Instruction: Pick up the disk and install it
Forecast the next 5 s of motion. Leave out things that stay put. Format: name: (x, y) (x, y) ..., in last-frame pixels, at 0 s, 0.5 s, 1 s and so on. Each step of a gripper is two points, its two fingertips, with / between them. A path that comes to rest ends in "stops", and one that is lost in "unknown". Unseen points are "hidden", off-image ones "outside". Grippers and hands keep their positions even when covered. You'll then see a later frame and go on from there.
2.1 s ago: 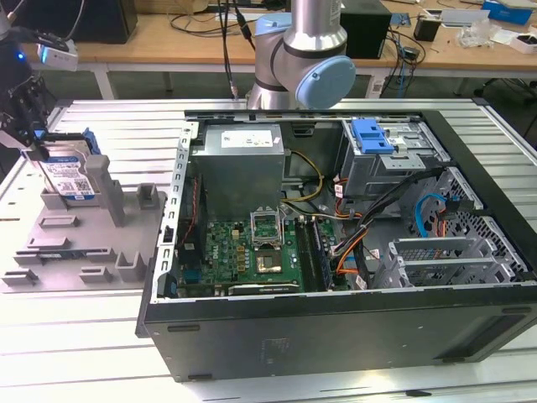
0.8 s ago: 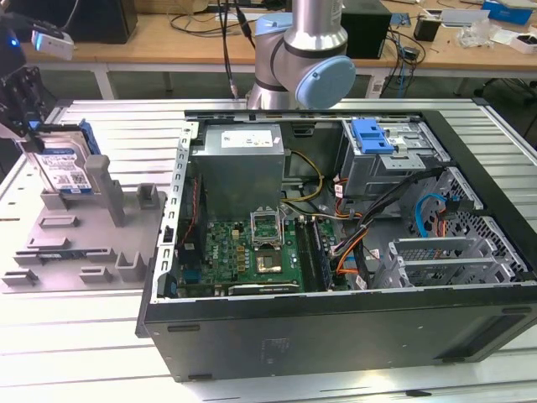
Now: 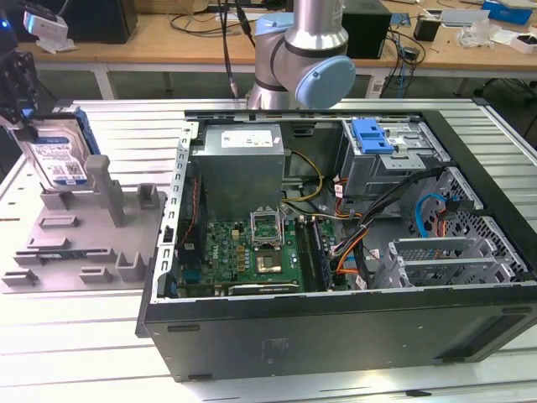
hard disk in blue caddy: (61, 154) (56, 147) (51, 138) (45, 125) (39, 113) (33, 100) (26, 86) (19, 71) (13, 57) stops
gripper: (39, 130)/(32, 140) (34, 119)/(26, 130) (29, 112)/(21, 122) (20, 95)/(11, 105) (13, 83)/(4, 92) (6, 68)/outside outside outside outside stops

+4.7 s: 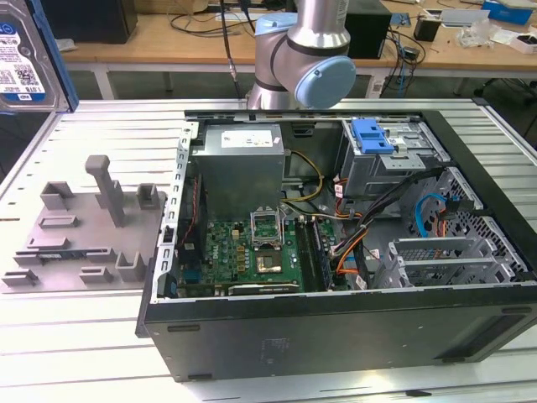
hard disk in blue caddy: (12, 55) (13, 55) (19, 57) (26, 58) (36, 60) (53, 64) (70, 67) (89, 70) (109, 75) (128, 80) (146, 86)
gripper: outside outside outside outside (6, 25)/outside (25, 28)/(14, 37) (41, 30)/(31, 40) (62, 33)/(53, 43) (78, 36)/(70, 46) (100, 42)/(93, 52) (121, 48)/(114, 59)

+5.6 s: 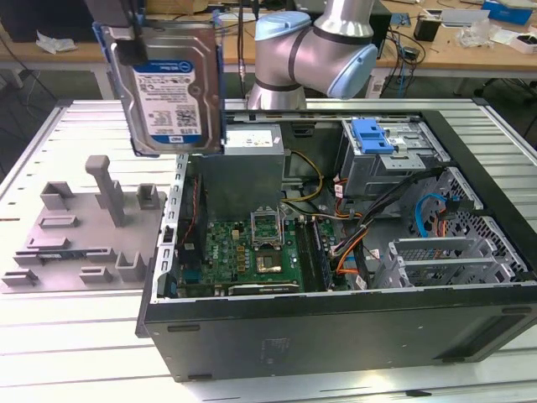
hard disk in blue caddy: (169, 92) (190, 99) (212, 106) (233, 112) (262, 120) (289, 128) (312, 134) (334, 139) (336, 139) stops
gripper: (143, 54)/(138, 66) (163, 60)/(159, 72) (183, 65)/(180, 79) (206, 72)/(204, 86) (234, 79)/(234, 93) (258, 84)/(259, 100) (287, 91)/(291, 107) (306, 95)/(311, 112) (307, 95)/(312, 112) stops

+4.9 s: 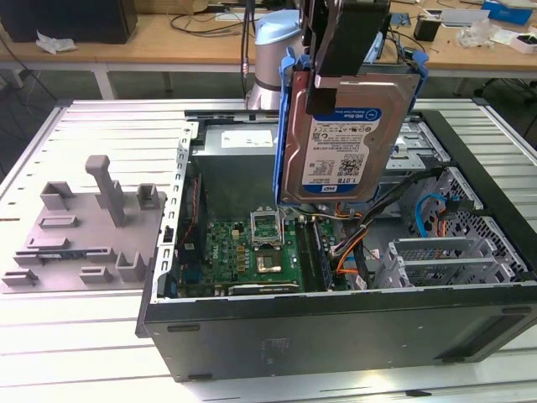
hard disk in blue caddy: (339, 139) (341, 141) (345, 144) (349, 147) (367, 151) (386, 154) (404, 158) (426, 163) (452, 167) (475, 169) (490, 170)
gripper: (310, 95)/(315, 112) (312, 97)/(317, 115) (314, 100)/(319, 118) (321, 103)/(327, 122) (334, 105)/(341, 124) (354, 108)/(362, 128) (377, 113)/(386, 134) (398, 118)/(409, 139) (426, 122)/(440, 143) (451, 123)/(466, 145) (470, 123)/(486, 145)

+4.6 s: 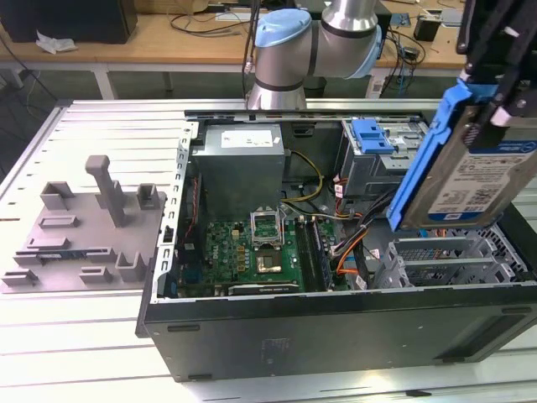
hard disk in blue caddy: (479, 170) (493, 171) (503, 171) (506, 172) (507, 172) (507, 172) (505, 174) (504, 175) (503, 176) (502, 177) (499, 177)
gripper: (456, 123)/(471, 145) (473, 124)/(490, 145) (485, 124)/(502, 145) (486, 124)/(503, 146) (486, 125)/(504, 146) (486, 125)/(503, 147) (485, 127)/(502, 148) (484, 129)/(501, 150) (483, 131)/(499, 152) (481, 132)/(498, 154) (478, 132)/(494, 153)

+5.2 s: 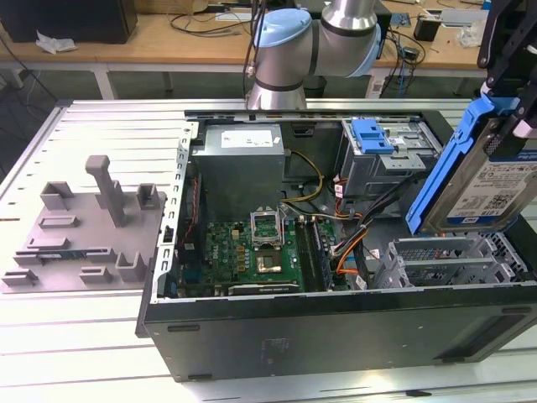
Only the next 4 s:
hard disk in blue caddy: (498, 177) (496, 180) (494, 182) (493, 185) (491, 187) (489, 189) (488, 191) stops
gripper: (477, 133)/(493, 154) (475, 135)/(491, 156) (473, 139)/(489, 160) (472, 141)/(487, 162) (470, 144)/(485, 164) (469, 147)/(483, 168) (467, 149)/(482, 170) (467, 151)/(481, 172) (466, 153)/(480, 174)

